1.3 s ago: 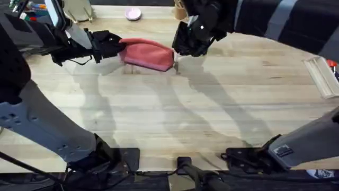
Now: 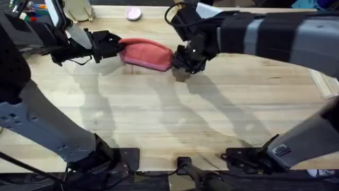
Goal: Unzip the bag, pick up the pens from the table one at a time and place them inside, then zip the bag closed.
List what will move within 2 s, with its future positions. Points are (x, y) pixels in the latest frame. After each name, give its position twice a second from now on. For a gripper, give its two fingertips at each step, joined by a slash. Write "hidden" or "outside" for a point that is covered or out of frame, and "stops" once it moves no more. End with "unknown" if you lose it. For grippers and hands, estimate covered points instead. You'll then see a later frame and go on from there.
robot's left gripper: (124, 42)/(124, 42) (124, 42)/(124, 42) (116, 32)/(126, 51) (113, 28)/(124, 48) (88, 22)/(111, 34)
robot's right gripper: (180, 67)/(186, 68) (181, 49)/(207, 55) (186, 49)/(213, 54) (189, 46)/(217, 50) (206, 44)/(238, 41)

